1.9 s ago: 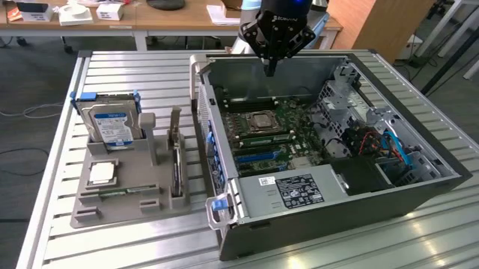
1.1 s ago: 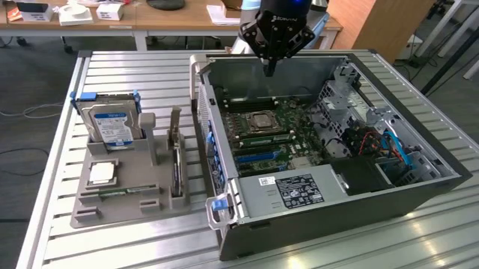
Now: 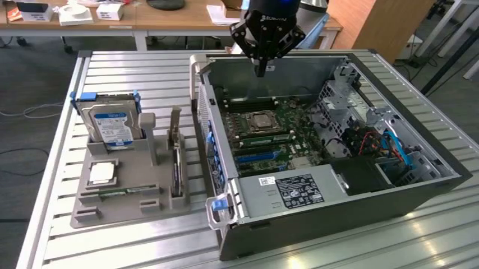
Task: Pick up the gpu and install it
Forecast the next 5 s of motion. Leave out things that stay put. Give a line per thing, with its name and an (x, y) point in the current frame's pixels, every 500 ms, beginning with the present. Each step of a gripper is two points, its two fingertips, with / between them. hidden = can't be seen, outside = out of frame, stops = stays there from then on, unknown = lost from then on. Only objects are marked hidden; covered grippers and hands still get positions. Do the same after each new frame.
gripper: (258, 74)/(258, 74) (253, 75)/(253, 75) (247, 75)/(247, 75) (241, 75)/(241, 75) (235, 76)/(235, 76) (229, 76)/(229, 76) (223, 77)/(223, 77) (217, 77)/(216, 77) (210, 78)/(210, 78) (203, 78)/(203, 78) (197, 79)/(197, 79)

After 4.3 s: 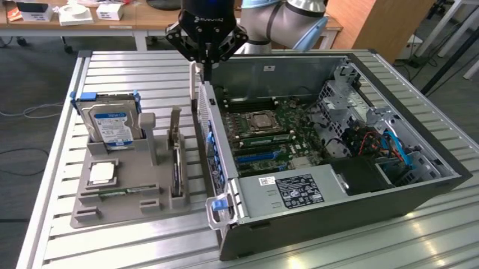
gripper: (206, 78)/(206, 78) (200, 79)/(199, 79) (193, 79)/(193, 79) (187, 80)/(186, 80) (181, 80)/(181, 80) (180, 80)/(180, 80) (180, 81)/(180, 81) (181, 83)/(180, 83) (180, 85)/(180, 85) (180, 87)/(180, 87) (180, 89)/(180, 89)

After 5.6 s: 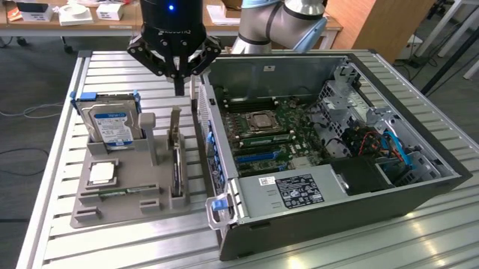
gripper: (180, 92)/(180, 92) (180, 95)/(180, 95) (180, 97)/(180, 97) (180, 98)/(179, 98) (179, 99)/(179, 99) (180, 100)/(179, 100) (180, 101)/(179, 101) (180, 101)/(179, 101) (181, 101)/(178, 101) (186, 101)/(173, 101) (187, 101)/(171, 101)

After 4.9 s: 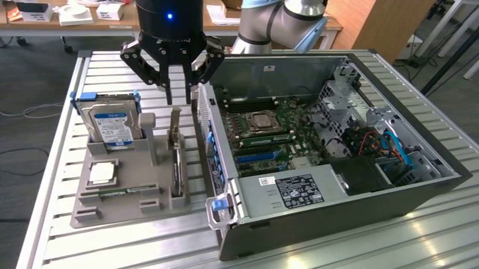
gripper: (187, 100)/(171, 101) (184, 102)/(168, 102) (183, 103)/(166, 104) (183, 106)/(167, 107) (183, 111)/(167, 111) (184, 115)/(167, 115) (184, 119)/(168, 119) (184, 122)/(168, 123) (184, 126)/(168, 127) (184, 129)/(169, 130) (184, 133)/(169, 134)

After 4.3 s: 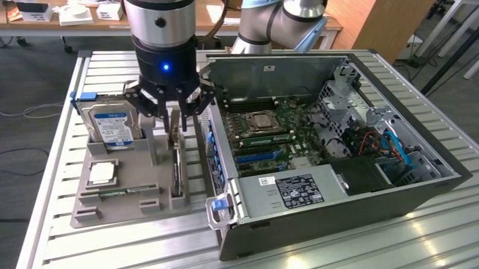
gripper: (184, 128)/(169, 129) (184, 131)/(169, 132) (184, 134)/(169, 135) (184, 134)/(169, 135) (186, 134)/(167, 135) (186, 136)/(167, 137) (186, 138)/(168, 139) (187, 140)/(168, 141) (186, 148)/(168, 150) stops

